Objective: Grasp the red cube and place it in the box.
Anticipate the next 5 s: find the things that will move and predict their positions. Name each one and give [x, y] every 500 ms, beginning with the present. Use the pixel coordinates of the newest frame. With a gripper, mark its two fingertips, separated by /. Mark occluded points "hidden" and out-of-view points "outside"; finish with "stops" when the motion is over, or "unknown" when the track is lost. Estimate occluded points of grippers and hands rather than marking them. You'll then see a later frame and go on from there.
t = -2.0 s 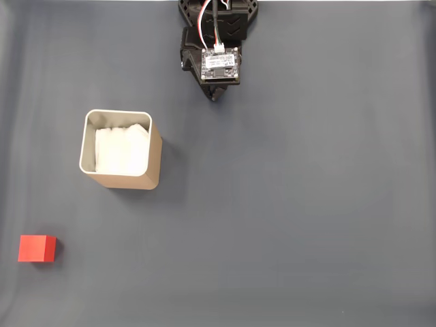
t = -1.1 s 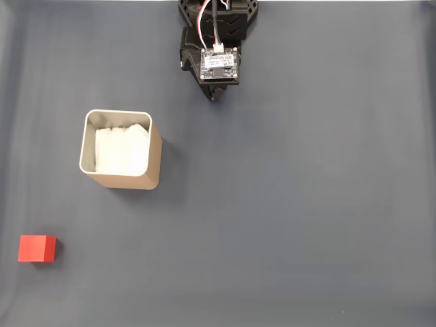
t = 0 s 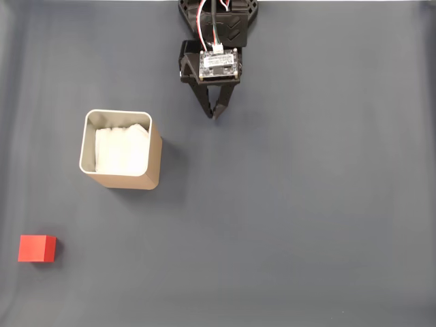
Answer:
black gripper: [211, 117]/[215, 119] [210, 129]/[215, 130] [164, 137]/[170, 140] [108, 146]/[113, 150] [52, 154]/[57, 160] [43, 166]/[48, 172] [51, 179]/[63, 191] [32, 204]/[60, 231] [22, 214]/[58, 249] [25, 218]/[63, 254] [19, 221]/[54, 258]

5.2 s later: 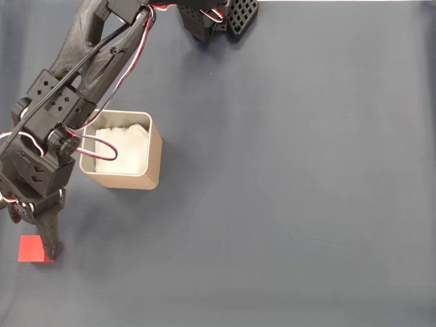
red cube: [37, 249] [36, 248] [35, 248] [33, 248] [28, 246] [22, 244] [19, 243] [23, 238] [24, 221] [27, 202] [53, 172]
black gripper: [16, 222]/[51, 260] [14, 226]/[49, 262] [12, 230]/[47, 264] [11, 233]/[45, 264] [10, 232]/[41, 258] [10, 231]/[37, 251] [10, 230]/[35, 246] [14, 225]/[40, 242] [14, 207]/[38, 230] [15, 185]/[38, 215] [40, 155]/[66, 185]

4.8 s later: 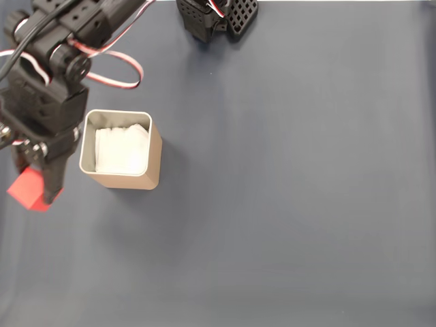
red cube: [34, 190] [80, 146] [96, 131] [106, 128] [111, 134] [112, 134] [136, 154] [130, 154] [125, 155] [121, 155] [121, 155]
black gripper: [22, 172]/[48, 203] [67, 129]/[94, 159] [83, 116]/[111, 144] [93, 114]/[121, 140] [98, 120]/[127, 144] [98, 120]/[128, 144] [96, 123]/[140, 149] [96, 123]/[139, 149] [95, 123]/[138, 149] [102, 123]/[143, 148] [139, 125]/[167, 142]

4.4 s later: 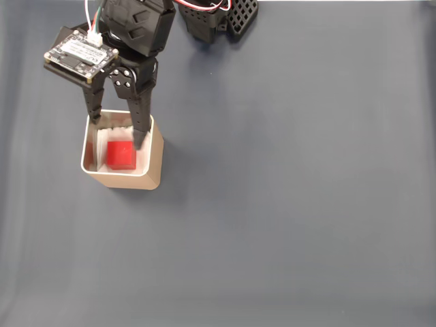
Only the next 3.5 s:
black gripper: [95, 123]/[138, 149] [132, 125]/[162, 143] [169, 127]/[187, 136] [206, 129]/[211, 130] [209, 113]/[214, 115] [211, 102]/[215, 104] stops

